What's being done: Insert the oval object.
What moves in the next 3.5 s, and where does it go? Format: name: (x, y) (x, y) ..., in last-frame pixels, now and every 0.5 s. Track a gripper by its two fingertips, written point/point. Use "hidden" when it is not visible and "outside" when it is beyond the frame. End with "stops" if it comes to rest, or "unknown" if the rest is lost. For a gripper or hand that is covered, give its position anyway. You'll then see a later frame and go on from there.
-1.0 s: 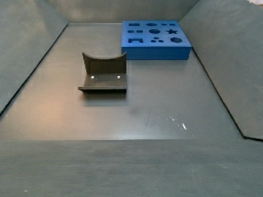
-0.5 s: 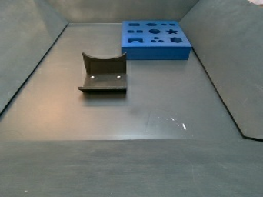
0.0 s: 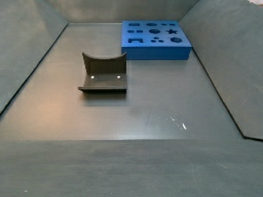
light blue oval peg: hidden (150, 0) (151, 9) (151, 12) (152, 11) (152, 11) (156, 17) (156, 23)
robot gripper: outside outside (153, 7)/(148, 4) (151, 11)/(150, 7) (151, 10)/(152, 7) (150, 9)/(154, 7) (154, 17)/(158, 13) (154, 22)/(159, 19)

